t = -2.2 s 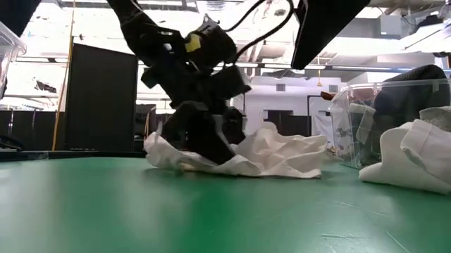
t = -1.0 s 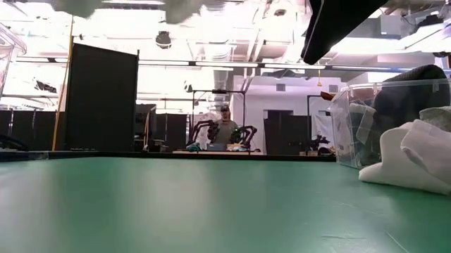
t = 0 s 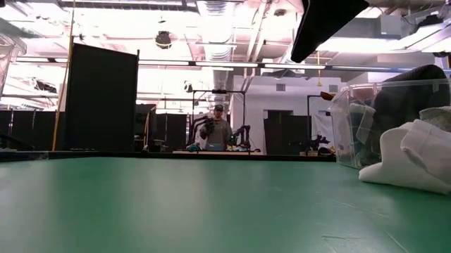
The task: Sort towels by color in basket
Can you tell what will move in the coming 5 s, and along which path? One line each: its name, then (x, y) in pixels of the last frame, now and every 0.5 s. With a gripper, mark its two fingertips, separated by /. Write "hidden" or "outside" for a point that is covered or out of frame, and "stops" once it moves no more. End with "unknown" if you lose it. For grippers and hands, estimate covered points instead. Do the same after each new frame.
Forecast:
white towel: (6, 28) (4, 70) hidden hidden hidden hidden hidden hidden hidden hidden hidden
white towel: (416, 159) (416, 159) (416, 159) (416, 159) (416, 159) (416, 159) (416, 159) (416, 159) (415, 159) (408, 158) (383, 159)
clear plastic bin with white towels: (6, 88) (14, 84) stops
robot's left gripper: outside outside outside outside outside outside (227, 43)/(212, 43) (264, 100)/(253, 104) (275, 111)/(264, 114) (276, 110)/(264, 112) (271, 116)/(259, 118)
robot's right gripper: (296, 62)/(294, 56) (286, 56)/(287, 53) (286, 56)/(286, 53) (286, 56)/(286, 52) (306, 35)/(301, 37) (442, 13)/(402, 35) outside outside outside outside outside

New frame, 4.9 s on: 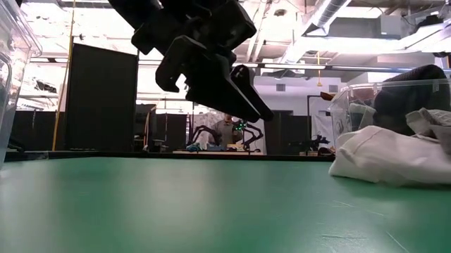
white towel: (392, 158) (345, 160) (318, 160) stops
dark gray towel: (437, 128) (409, 142) (365, 108) (335, 84) (318, 68) (300, 70) (307, 76) (314, 72) (320, 69) (324, 67) (347, 67)
light gray waffle towel: (440, 126) hidden hidden (422, 128) (421, 138) (419, 145) stops
robot's left gripper: (273, 114)/(260, 116) (267, 121)/(253, 123) (261, 126)/(247, 126) (256, 132)/(241, 131) (261, 130)/(249, 129) outside (212, 90)/(155, 76) (246, 143)/(238, 154) (290, 56)/(303, 47) (301, 41)/(313, 30) (351, 52)/(367, 42)
robot's right gripper: outside outside (371, 72)/(370, 72) outside outside outside outside outside outside outside outside

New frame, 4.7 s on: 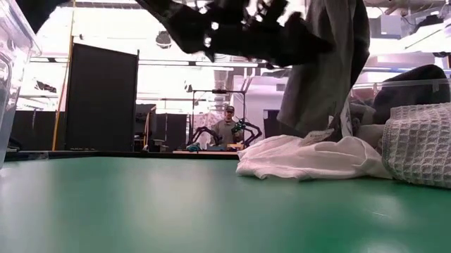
dark gray towel: (326, 67) (361, 67) (368, 74) (367, 79) (367, 89) (368, 96) (367, 94) (366, 91) (363, 83) (361, 74) (359, 74)
clear plastic bin with dark towels: (395, 125) (395, 125) (395, 125) (395, 125) (395, 125) (395, 125) (393, 125) (391, 124) (384, 122) stops
robot's left gripper: (317, 51)/(331, 43) (368, 45)/(385, 34) (370, 33)/(386, 25) (351, 69)/(364, 65) (342, 81)/(355, 79) (328, 83)/(339, 83) (296, 85)/(299, 85) (307, 118)/(309, 115) (326, 99)/(328, 94) (336, 56)/(338, 47) (345, 34)/(353, 27)
robot's right gripper: outside outside outside (363, 53)/(365, 53) (396, 95)/(398, 94) (396, 116)/(398, 114) (391, 117)/(393, 116) (380, 120)/(383, 121) (365, 117)/(367, 118) (365, 118)/(373, 120) (377, 95)/(384, 96)

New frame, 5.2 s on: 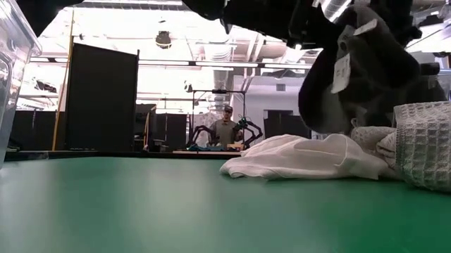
dark gray towel: (358, 74) (349, 79) (349, 81) (354, 88) (358, 92) (362, 96) (366, 104) (370, 105) (370, 105) (368, 105) (363, 100)
robot's left gripper: (342, 37)/(351, 32) (336, 64)/(346, 62) (338, 65)/(350, 64) (341, 64)/(352, 63) (332, 65)/(341, 66) (306, 97)/(310, 98) (298, 115)/(300, 116) (307, 103)/(313, 104) (307, 94)/(314, 86) (309, 85)/(316, 75) (304, 93)/(311, 88)
robot's right gripper: (374, 72)/(381, 74) (366, 33)/(372, 40) (348, 48)/(354, 54) (351, 85)/(357, 84) (373, 75)/(373, 74) (386, 90)/(386, 90) (379, 134)/(379, 134) (377, 141)/(378, 141) (371, 143)/(375, 144) (367, 128)/(373, 130) (357, 104)/(364, 106)

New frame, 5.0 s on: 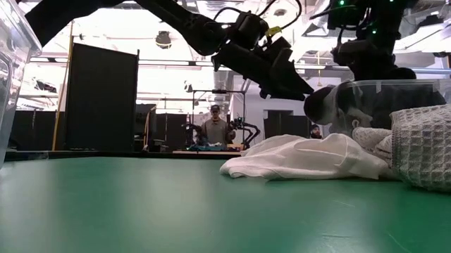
dark gray towel: (363, 100) (362, 98) (366, 97) (366, 88) (366, 86) (367, 87) (367, 88) (366, 88) (368, 97) (372, 99) (376, 95)
robot's left gripper: (304, 93)/(311, 88) (305, 118)/(314, 114) (320, 89)/(320, 89) (338, 40)/(338, 40) (360, 51)/(360, 51) (358, 79)/(363, 77) (350, 77)/(358, 71) (332, 63)/(337, 59) (285, 72)/(285, 70) (247, 25)/(241, 14) (233, 9)/outside
robot's right gripper: (357, 104)/(364, 106) (354, 96)/(361, 99) (362, 95)/(368, 98) (358, 58)/(362, 62) (369, 46)/(373, 51) (362, 51)/(366, 55) (350, 69)/(356, 68) (347, 70)/(354, 69) (359, 104)/(366, 100) (367, 145)/(375, 143) (371, 108)/(379, 108)

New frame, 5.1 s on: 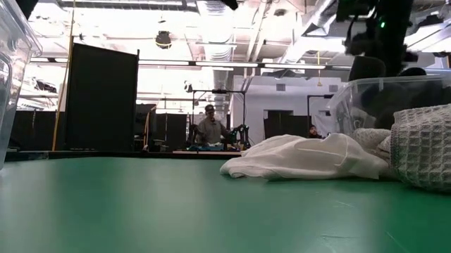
white towel: (309, 158) (309, 158) (309, 158) (309, 158) (309, 158) (309, 158) (311, 158) (325, 157) (310, 141) (226, 91) (97, 42)
robot's left gripper: (233, 6)/outside (228, 7)/outside (205, 65)/(189, 52) (191, 117)/(162, 105) (266, 124)/(248, 128) (294, 101)/(285, 109) (306, 140)/(299, 156) (324, 176)/(321, 195) (311, 168)/(311, 169) (242, 38)/(242, 38) outside
robot's right gripper: (370, 97)/(379, 98) (349, 40)/(355, 46) outside/(332, 16) (337, 93)/(327, 95) (363, 102)/(348, 103) (400, 79)/(377, 90) (404, 68)/(382, 84) (405, 60)/(382, 80) (427, 48)/(398, 73) (446, 20)/(408, 52) (449, 20)/(403, 49)

